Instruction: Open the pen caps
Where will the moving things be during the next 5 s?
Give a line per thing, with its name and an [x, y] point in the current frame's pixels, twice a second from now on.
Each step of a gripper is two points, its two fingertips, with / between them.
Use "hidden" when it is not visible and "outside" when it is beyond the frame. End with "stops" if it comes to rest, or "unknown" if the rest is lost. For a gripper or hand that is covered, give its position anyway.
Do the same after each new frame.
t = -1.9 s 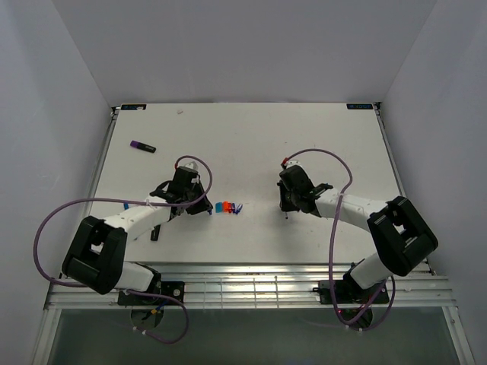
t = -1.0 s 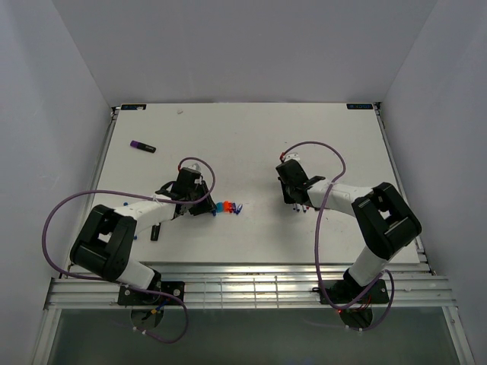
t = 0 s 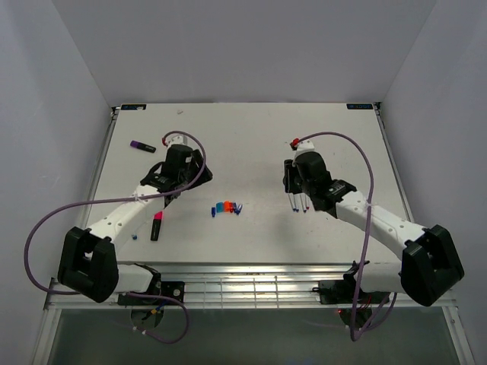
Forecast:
black highlighter with purple tip: [145, 147] hidden [145, 147] [145, 147] [142, 149] [149, 148] [167, 149] [217, 183] [243, 199] [250, 202] [249, 203]
robot's left gripper: [195, 179]/[210, 173] [149, 150]/[162, 139] [134, 144]/[145, 133] [129, 149]/[140, 138] [129, 149]/[137, 142] [131, 149]/[135, 146] [165, 135]/[171, 131] [227, 172]/[233, 171] [243, 182]/[249, 180] [244, 182]/[251, 181] [243, 184]/[254, 182]
robot's right gripper: [284, 180]/[290, 179] [280, 190]/[287, 188] [278, 194]/[285, 192] [278, 195]/[285, 193] [278, 194]/[285, 192] [280, 195]/[287, 193] [273, 202]/[280, 199] [251, 201]/[260, 198] [243, 202]/[249, 199] [244, 201]/[245, 201] [244, 203]/[245, 202]

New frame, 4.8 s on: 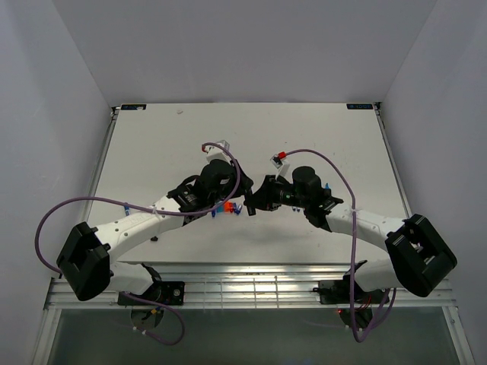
black highlighter with purple tip: [250, 203] [249, 204] [264, 207] [298, 196] [329, 192] [341, 195] [341, 196] [338, 197] [336, 198] hidden [336, 198]
robot's left gripper: [243, 183]/[252, 181] [245, 185]/[252, 183] [239, 168]/[246, 166] [225, 176]/[232, 174] [209, 196]/[216, 194] [195, 210]/[202, 208] [199, 211]/[205, 209] [198, 212]/[210, 209] [196, 213]/[209, 210] [170, 201]/[190, 194] [156, 200]/[177, 199]
robot's right gripper: [244, 202]/[245, 202] [244, 203]/[245, 203] [258, 202]/[260, 201] [292, 188]/[295, 188] [335, 189]/[337, 189] [339, 196]/[341, 197] [340, 198]/[342, 199] [335, 197]/[339, 198] [329, 193]/[340, 196] [293, 190]/[304, 189] [275, 210]/[285, 206]

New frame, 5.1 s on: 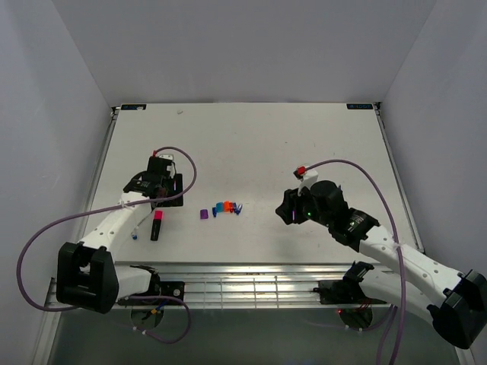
black highlighter with pink tip: [156, 228] [156, 228] [156, 228] [156, 228] [157, 228] [163, 225] [172, 220] [181, 214] [182, 213] [181, 212] [177, 210]
pink highlighter cap: [158, 215] [158, 215] [158, 215] [158, 215] hidden hidden hidden [174, 203] [174, 202] [173, 202] [167, 202]
robot's left gripper: [155, 202]/[176, 201] [157, 209]/[178, 201] [143, 219]/[162, 204] [146, 221]/[165, 206] [150, 226]/[167, 210] [157, 224]/[171, 210] [168, 218]/[177, 209] [175, 214]/[180, 209] [177, 212]/[180, 209] [169, 213]/[177, 206] [165, 209]/[174, 202]

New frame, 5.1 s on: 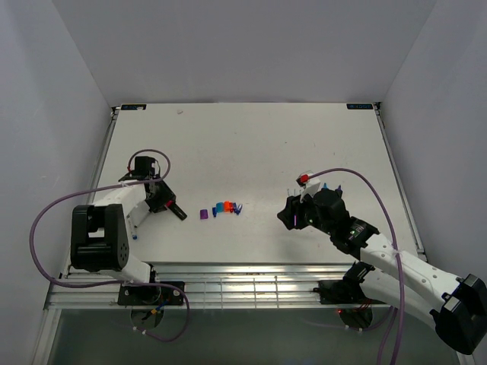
black highlighter with pink tip: [177, 210] [176, 210] [177, 213] [193, 217] [223, 222] [236, 225] [237, 221] [239, 216] [246, 220] [252, 219] [252, 221]
pink highlighter cap: [167, 202] [167, 202] [170, 202] [189, 205] [222, 208] [234, 210] [234, 207] [236, 204] [240, 208] [247, 205] [248, 205]
robot's left gripper: [164, 208]/[173, 201] [162, 205]/[170, 199] [166, 204]/[171, 200] [185, 201]/[191, 198] [218, 203]/[224, 201] [231, 207]/[237, 205] [232, 206]/[237, 204] [236, 197]/[241, 196] [239, 190]/[245, 188] [235, 195]/[248, 193] [245, 199]/[253, 200]
robot's right gripper: [278, 214]/[288, 210] [279, 216]/[289, 211] [280, 215]/[290, 211] [269, 224]/[280, 218] [246, 226]/[255, 219] [232, 227]/[239, 222] [233, 223]/[234, 223] [242, 212]/[244, 211] [242, 221]/[244, 219] [249, 219]/[250, 219] [247, 222]/[247, 222]

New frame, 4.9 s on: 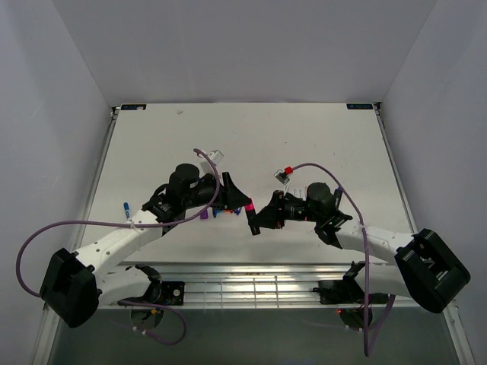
black highlighter with pink tip: [253, 221] [251, 221] [253, 218] [253, 217] [253, 217] [247, 215] [243, 212] [245, 215] [244, 229] stops
pink highlighter cap: [249, 205] [248, 206] [250, 200] [250, 200] [251, 199] [244, 197] [238, 196] [241, 200] [243, 212] [247, 213] [247, 213]
robot's left gripper: [242, 200]/[251, 200] [250, 200]/[254, 201] [252, 204]/[254, 205] [253, 204]/[255, 204] [253, 203]/[256, 203] [247, 203]/[249, 202] [237, 199]/[240, 196] [240, 203]/[243, 201] [245, 199]/[249, 198] [249, 204]/[252, 204] [250, 208]/[252, 207]
robot's right gripper: [248, 222]/[249, 221] [246, 222]/[246, 222] [248, 219]/[248, 218] [249, 219]/[249, 218] [249, 218]/[249, 218] [244, 219]/[245, 219] [243, 212]/[245, 211] [241, 218]/[243, 217] [241, 232]/[242, 231] [245, 232]/[245, 231] [245, 230]/[246, 230]

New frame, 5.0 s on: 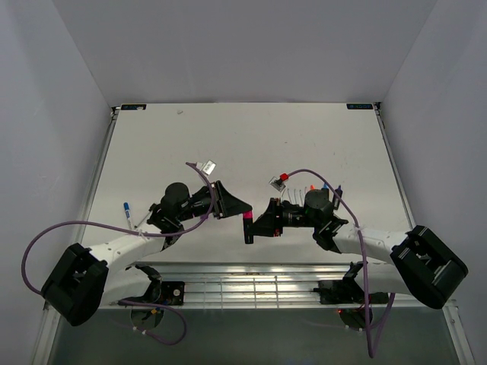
black highlighter with pink tip: [248, 230] [249, 229] [250, 225] [249, 211] [274, 214] [313, 199] [337, 195] [345, 202] [348, 205] [345, 202] hidden
pink highlighter cap: [247, 213] [248, 212] [248, 208] [243, 189] [227, 189] [205, 210] [194, 220] stops
robot's left gripper: [250, 208]/[252, 207] [252, 209]/[253, 208] [252, 205]/[253, 205] [245, 186]/[247, 184] [223, 185]/[226, 184] [191, 214]/[194, 213] [193, 221]/[196, 220] [193, 219]/[199, 216] [187, 219]/[203, 211] [180, 211]/[200, 201] [156, 195]/[179, 192]
robot's right gripper: [245, 230]/[246, 230] [245, 230]/[246, 229] [243, 226]/[244, 225] [244, 206]/[246, 205] [270, 217]/[273, 217] [309, 198]/[311, 198] [337, 192]/[339, 193] [349, 207]/[351, 208] [343, 202]/[351, 205] [333, 187]/[346, 191] [290, 206]/[301, 204]

